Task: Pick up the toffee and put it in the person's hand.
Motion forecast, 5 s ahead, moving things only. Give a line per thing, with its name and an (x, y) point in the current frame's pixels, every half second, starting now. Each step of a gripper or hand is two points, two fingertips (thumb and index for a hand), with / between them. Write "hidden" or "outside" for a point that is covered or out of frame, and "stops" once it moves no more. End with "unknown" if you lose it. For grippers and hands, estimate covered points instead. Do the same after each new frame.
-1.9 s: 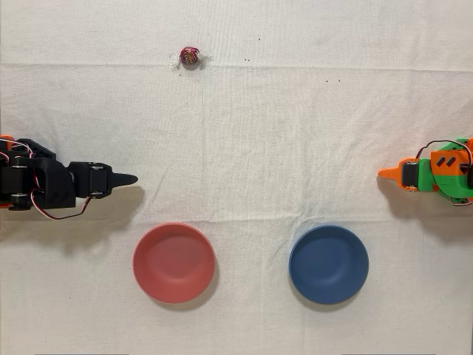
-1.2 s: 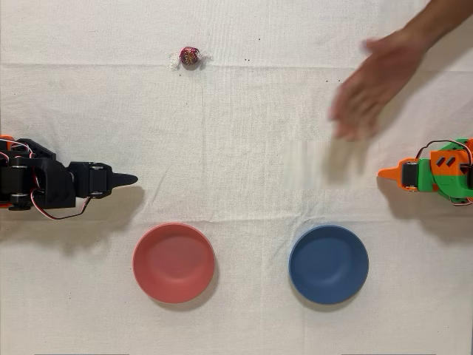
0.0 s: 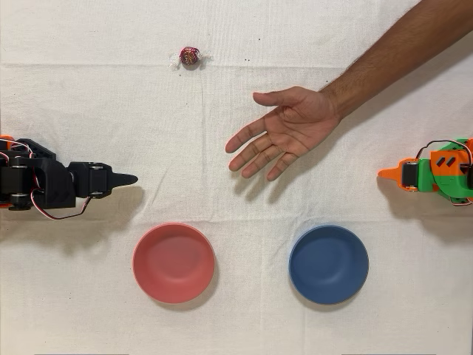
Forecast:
gripper: (133, 178)/(133, 178) (135, 184)/(135, 184) (143, 188)/(143, 188) (154, 157)/(155, 157) (170, 105)/(171, 104) (172, 82)/(179, 75) (187, 74)/(199, 59) (187, 66)/(200, 47) (187, 59)/(199, 40) (187, 62)/(198, 43) (195, 64)/(205, 45)

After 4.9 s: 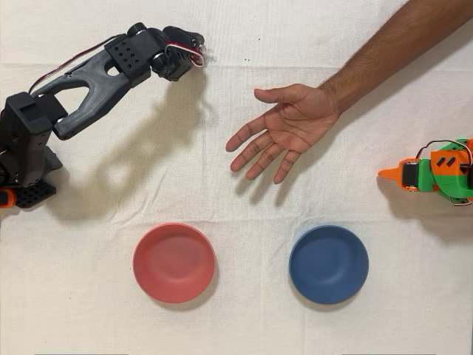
wrapped toffee: (195, 54) (192, 54) (188, 54) (190, 53) (208, 64) (239, 92) (251, 118) (257, 130) (265, 130) stops
person's hand: (255, 92)/(227, 149) (254, 92)/(226, 149) (253, 91)/(226, 149) (252, 91)/(225, 147) (252, 88)/(225, 144) (252, 81)/(225, 141) (248, 79)/(224, 139) (247, 79)/(224, 138) (247, 79)/(224, 139) (246, 78)/(224, 138) (249, 75)/(227, 133)
gripper: (192, 64)/(203, 45) (195, 64)/(202, 51) (191, 63)/(194, 57) (192, 55)/(194, 51) (216, 64)/(218, 60) (253, 99)/(255, 95) (264, 129)/(266, 126) (266, 140)/(268, 137) (273, 136)/(275, 133) (280, 135)/(282, 132) (279, 136)/(285, 128)

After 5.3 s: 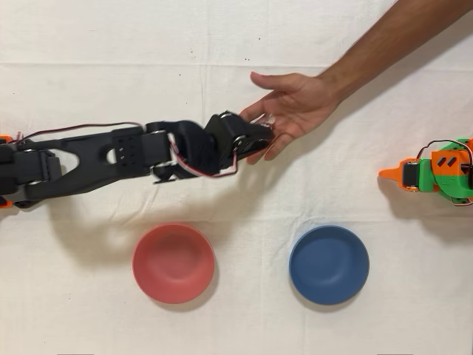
person's hand: (251, 74)/(230, 129) (376, 38)/(379, 48) outside outside outside outside outside outside outside outside outside
gripper: (272, 142)/(275, 138) (235, 181)/(235, 181) (183, 197)/(183, 197) (153, 191)/(153, 191) (147, 181)/(147, 181) (142, 175)/(142, 175) (133, 175)/(133, 175) stops

